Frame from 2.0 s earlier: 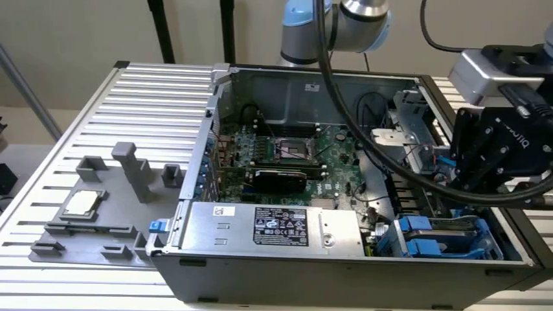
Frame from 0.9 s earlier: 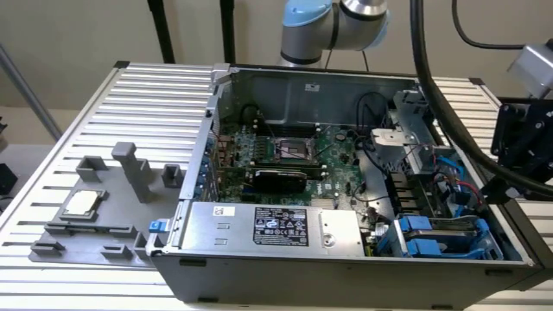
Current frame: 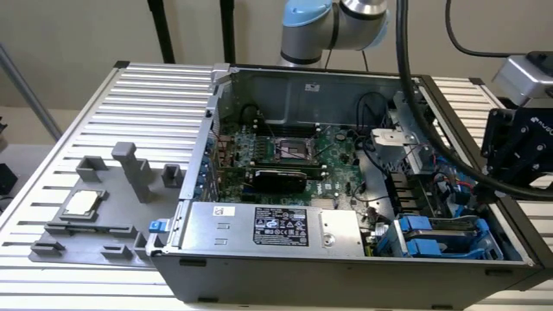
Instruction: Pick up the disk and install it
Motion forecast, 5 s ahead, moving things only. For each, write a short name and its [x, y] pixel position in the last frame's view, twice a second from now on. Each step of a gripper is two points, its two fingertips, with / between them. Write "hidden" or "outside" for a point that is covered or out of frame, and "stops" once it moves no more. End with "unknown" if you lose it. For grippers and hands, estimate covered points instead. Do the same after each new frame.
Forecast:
gripper: [487, 195]/[487, 195] [479, 196]/[479, 196] [469, 198]/[469, 198] [448, 166]/[479, 218] [439, 166]/[469, 217] [436, 169]/[465, 222] [440, 176]/[470, 232] [444, 177]/[475, 236] [453, 177]/[486, 236] [463, 177]/[496, 238] [465, 178]/[500, 239]

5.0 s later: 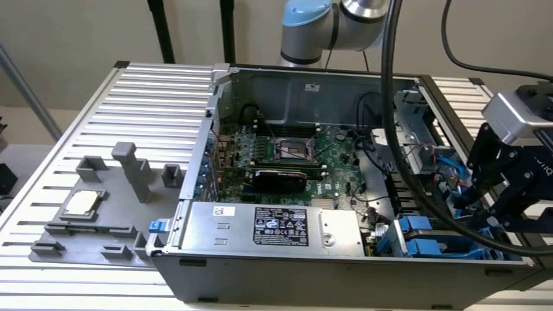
gripper: [465, 178]/[500, 239] [467, 179]/[504, 240] [467, 180]/[506, 241] [467, 180]/[508, 241] [480, 213]/[480, 213] [481, 213]/[481, 213] [481, 212]/[481, 212] [467, 211]/[467, 211] [455, 211]/[455, 211] stops

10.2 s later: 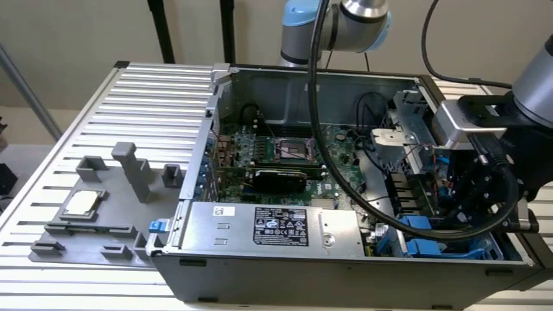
gripper: [455, 217]/[455, 217] [450, 180]/[480, 239] [458, 170]/[490, 229] [464, 161]/[499, 220] [463, 158]/[496, 217] [458, 158]/[491, 215] [453, 160]/[485, 218] [452, 163]/[483, 220] [451, 165]/[482, 222] [451, 166]/[483, 223] [461, 200]/[461, 200]

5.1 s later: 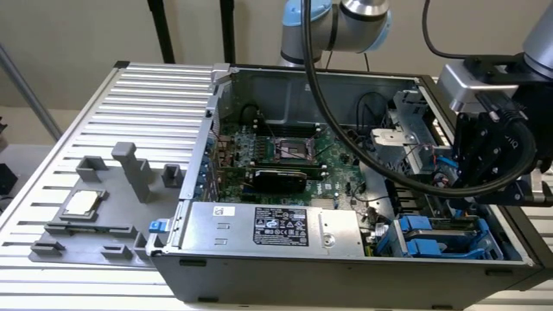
gripper: [460, 200]/[460, 200] [459, 200]/[459, 200] [450, 201]/[450, 201] [450, 203]/[450, 203] [448, 207]/[448, 207] [447, 209]/[447, 209] stops

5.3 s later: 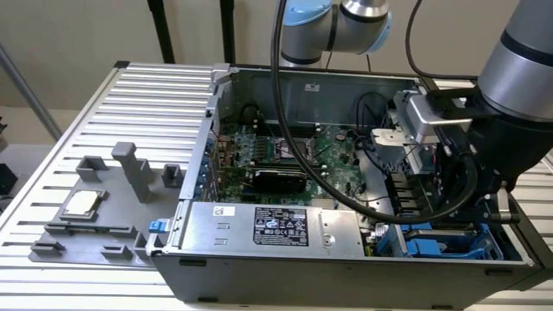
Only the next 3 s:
gripper: [447, 214]/[447, 214] [447, 214]/[447, 214] [446, 215]/[446, 215] [445, 216]/[445, 216] [437, 183]/[465, 240] [437, 181]/[465, 238] [432, 180]/[459, 236]

